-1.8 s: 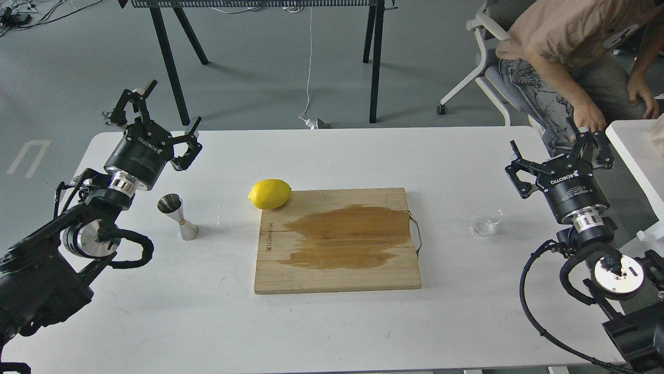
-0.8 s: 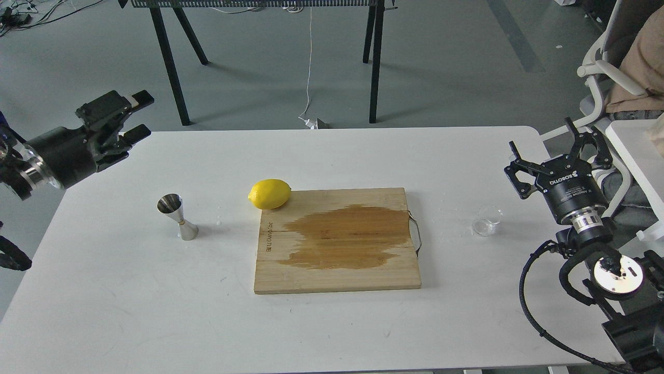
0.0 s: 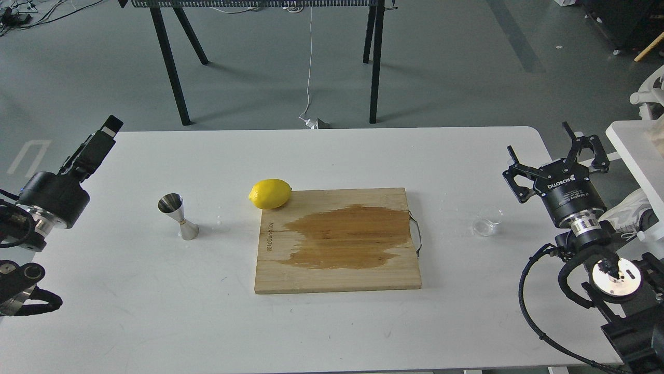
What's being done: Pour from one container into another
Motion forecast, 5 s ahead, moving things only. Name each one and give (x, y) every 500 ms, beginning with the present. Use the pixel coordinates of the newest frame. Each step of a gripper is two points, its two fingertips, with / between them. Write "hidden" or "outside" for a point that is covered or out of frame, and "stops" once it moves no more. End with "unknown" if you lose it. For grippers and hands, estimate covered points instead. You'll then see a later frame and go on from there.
robot's left gripper: (115, 116)/(96, 134) (165, 187)/(138, 190) (171, 231)/(138, 230) (170, 232)/(137, 232) (178, 224)/(145, 224) (191, 226)/(160, 225) (202, 212)/(170, 211) (203, 210)/(172, 210) (206, 209)/(178, 209) (201, 211)/(183, 211) (198, 211)/(184, 211)

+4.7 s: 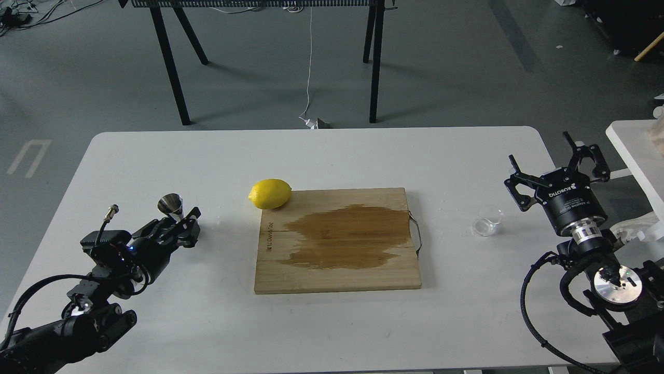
steel jigger: (178, 217) (178, 214) (180, 203) (252, 184) (325, 165) (331, 191) (328, 216) (332, 226) (332, 229) stops
robot's left gripper: (198, 211)/(182, 211) (193, 211)/(189, 211) (195, 191)/(193, 191) (251, 95)/(248, 95) (357, 146)/(354, 144) (344, 199)/(342, 198) (344, 213)/(340, 211) (352, 218)/(339, 211) (354, 221)/(334, 211) (354, 230)/(328, 217) (359, 236)/(334, 223)
robot's right gripper: (565, 133)/(516, 153) (565, 133)/(515, 153) (565, 133)/(516, 153) (566, 134)/(517, 154) (576, 146)/(527, 165) (576, 148)/(527, 166) (574, 148)/(525, 167) stops

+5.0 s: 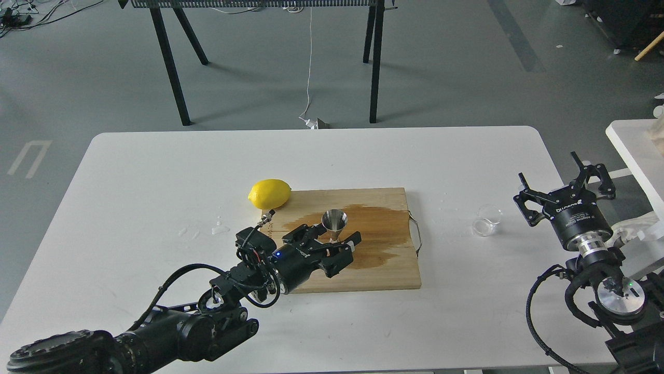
robot's left gripper: (359, 236)/(333, 223) (360, 238)/(335, 225) (363, 242)/(337, 229) (352, 239)/(326, 226) (342, 243)/(316, 230) (338, 247)/(313, 235) (271, 206)/(252, 211) (168, 111)/(195, 143) (131, 106)/(172, 132) (135, 109)/(175, 134) (135, 112)/(175, 137)
robot's right gripper: (573, 153)/(525, 171) (573, 153)/(525, 171) (573, 154)/(525, 172) (573, 154)/(525, 172) (573, 154)/(525, 172) (573, 154)/(525, 172) (575, 146)/(525, 164) (586, 139)/(535, 154) (575, 203)/(529, 212) (541, 232)/(501, 240) (521, 231)/(483, 236)

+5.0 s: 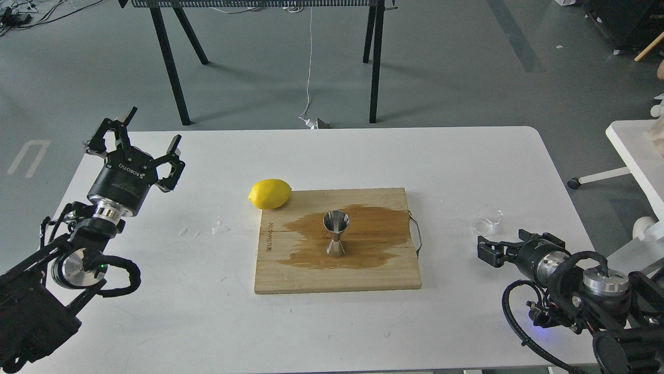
small clear glass cup: (487, 222) (487, 222) (487, 222) (487, 222) (486, 221) (484, 220) (483, 220) (478, 217) (456, 200) (419, 178) (389, 168)
robot's left gripper: (135, 112)/(175, 137) (135, 115)/(175, 140) (135, 121)/(175, 145) stops
robot's right gripper: (521, 231)/(483, 236) (512, 223)/(475, 228) (498, 218)/(463, 223) (496, 214)/(466, 218) (494, 213)/(468, 218) (489, 211)/(469, 215) (487, 211)/(470, 214) (483, 209)/(466, 213) (458, 191)/(442, 199) (422, 160)/(408, 175) (387, 149)/(378, 167)

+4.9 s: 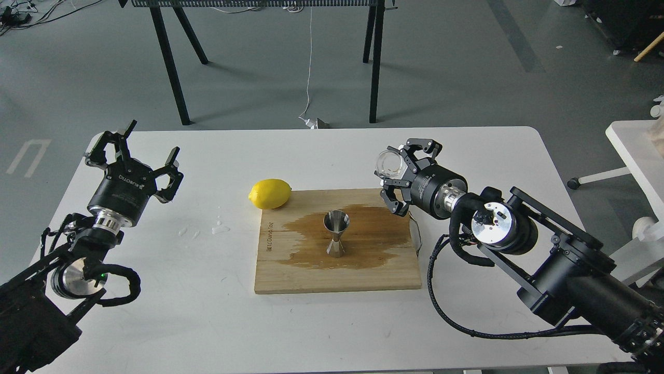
small clear glass cup: (390, 167) (375, 176) (354, 186) (344, 189) (338, 191) (332, 195) (331, 193) stops
robot's right gripper: (390, 148)/(380, 166) (370, 154)/(364, 174) (350, 162)/(347, 182) (334, 173)/(335, 193) (324, 174)/(329, 192) (322, 176)/(330, 193) (319, 175)/(328, 190) (316, 176)/(327, 189) (321, 177)/(333, 188) (316, 180)/(329, 190) (313, 185)/(327, 194)

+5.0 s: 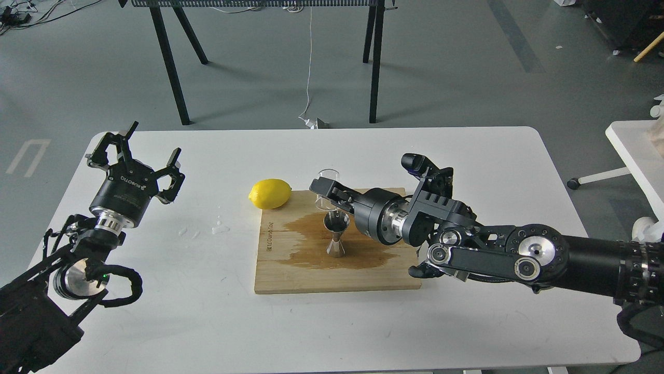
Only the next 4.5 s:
small clear glass cup: (327, 190) (371, 175) (415, 160) (488, 183) (490, 220) (491, 226) (488, 228) stops
robot's left gripper: (136, 126)/(175, 150) (137, 126)/(175, 150) (135, 125)/(174, 149) (136, 124)/(175, 148) (138, 125)/(177, 149) (139, 125)/(178, 149) (135, 125)/(174, 149) (135, 125)/(174, 148) (134, 126)/(173, 150) (103, 108)/(145, 136)
robot's right gripper: (313, 185)/(327, 194) (312, 180)/(326, 189) (379, 125)/(375, 145) (489, 158)/(471, 169) (497, 209)/(480, 214) (499, 215)/(481, 221) (496, 213)/(471, 220) (501, 212)/(466, 223) (506, 207)/(468, 220) (503, 107)/(460, 140)

